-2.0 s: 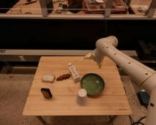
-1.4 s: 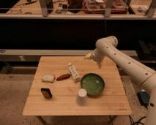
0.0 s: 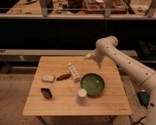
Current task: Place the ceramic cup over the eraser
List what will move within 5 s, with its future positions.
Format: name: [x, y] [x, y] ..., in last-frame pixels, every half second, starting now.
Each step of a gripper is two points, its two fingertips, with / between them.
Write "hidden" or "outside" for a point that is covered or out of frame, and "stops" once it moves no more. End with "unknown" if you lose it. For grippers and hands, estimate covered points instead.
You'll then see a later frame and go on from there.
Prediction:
white ceramic cup: [82, 97] [82, 97] [82, 97] [82, 97] [82, 97] [82, 97] [82, 97] [82, 97] [80, 98] [77, 89] [65, 79]
robot's right gripper: [98, 67]/[85, 59] [98, 73]/[83, 67] [95, 88]/[77, 83] [88, 92]/[70, 89] [89, 93]/[71, 89] [89, 94]/[71, 90] [89, 95]/[72, 91] [85, 96]/[76, 94] [79, 95]/[78, 95] [77, 86]/[75, 85] [65, 75]/[63, 75]

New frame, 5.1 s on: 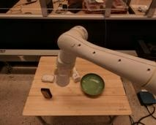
white ceramic cup: [63, 77] [53, 75] [47, 78] [45, 81] [45, 83] [45, 85] [45, 87] [47, 89] [48, 91] [47, 92] [47, 94]
robot's right gripper: [62, 74]/[61, 74] [52, 72]/[50, 72] [45, 74]/[43, 74] [43, 77]/[42, 77] [42, 80]/[41, 80] [42, 81]/[41, 82] [43, 84]/[41, 84] [43, 85]/[42, 85] [48, 87]/[40, 89] [52, 87]/[34, 91] [53, 87]/[35, 91]

